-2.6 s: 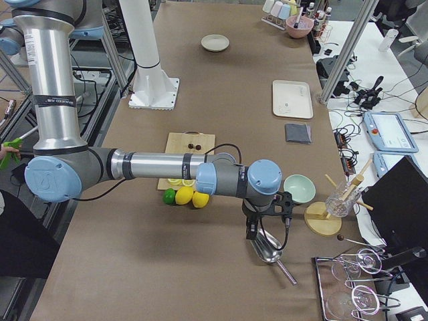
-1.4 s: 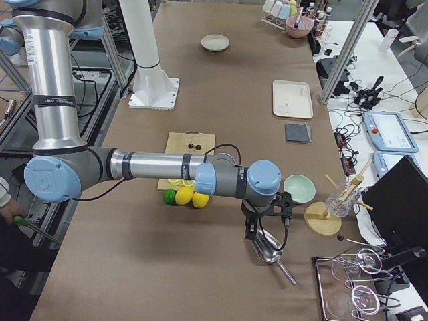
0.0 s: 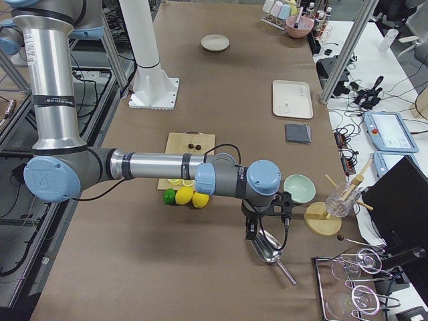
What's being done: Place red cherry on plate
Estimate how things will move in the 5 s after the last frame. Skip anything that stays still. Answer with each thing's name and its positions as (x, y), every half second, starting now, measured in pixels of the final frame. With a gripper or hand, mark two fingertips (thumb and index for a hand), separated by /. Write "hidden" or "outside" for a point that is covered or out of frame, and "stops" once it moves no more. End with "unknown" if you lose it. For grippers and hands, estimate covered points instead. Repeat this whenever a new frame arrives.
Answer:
robot's left gripper: outside outside outside outside (244, 11)/(241, 16) (230, 27)/(227, 31) (224, 33)/(221, 36) (222, 36)/(220, 39) (221, 37)/(219, 39) (219, 37)/(218, 38) (221, 36)/(221, 36)

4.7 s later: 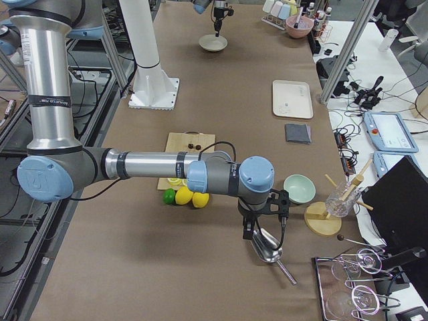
round cream plate: (213, 43) (223, 50) (234, 58) (241, 67) (225, 85) (226, 90) stops
robot's left gripper: (218, 37)/(218, 37) (229, 38)/(229, 38) (245, 48)/(245, 48) (239, 59)/(239, 59) (225, 76)/(225, 76) (224, 81)/(224, 81) (229, 80)/(229, 82) (238, 71)/(239, 77) (244, 68)/(243, 76) stops
robot's right gripper: (249, 208)/(247, 234) (249, 208)/(247, 234) (254, 184)/(251, 208) (247, 150)/(242, 170) (240, 135)/(234, 152) (235, 130)/(228, 146) (227, 127)/(221, 142) (215, 126)/(210, 140) (203, 131)/(199, 145) (196, 137)/(192, 149) (190, 141)/(188, 149)

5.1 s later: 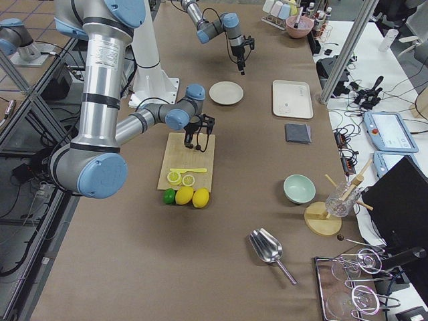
pair of dark red cherries: (195, 146) (200, 138) (205, 129) (218, 109) (226, 95) (228, 90) (227, 91) stops
hand on the right: outside outside outside outside outside (13, 172)/(15, 177) outside outside outside (55, 136)/(60, 134) outside
hand on the left: outside outside outside outside outside outside outside (29, 93)/(33, 96) (19, 106)/(24, 108) (6, 120)/(13, 123) (2, 112)/(8, 122)
robot's left gripper: (244, 67)/(244, 75) (244, 68)/(243, 75) (244, 68)/(243, 75) (247, 63)/(246, 71) (255, 50)/(254, 59) (258, 42)/(257, 51) (256, 41)/(255, 49) (256, 28)/(254, 36) (258, 9)/(255, 16) outside outside
robot's right gripper: (189, 143)/(188, 148) (190, 145)/(190, 146) (198, 131)/(198, 132) (213, 107)/(213, 107) (225, 90)/(225, 90) (223, 88)/(223, 88) (224, 85)/(224, 90) (247, 91)/(246, 103) (270, 132)/(273, 148) (265, 192)/(269, 214) (249, 223)/(249, 249)

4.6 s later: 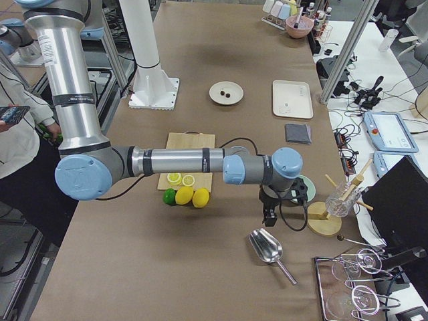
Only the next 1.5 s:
hand on the left: (4, 122)/(11, 125) (2, 113)/(8, 122) (3, 119)/(10, 124) (3, 126)/(11, 127)
robot's right gripper: (262, 199)/(265, 221) (248, 225)/(248, 251) (242, 223)/(240, 250) (240, 220)/(237, 247)

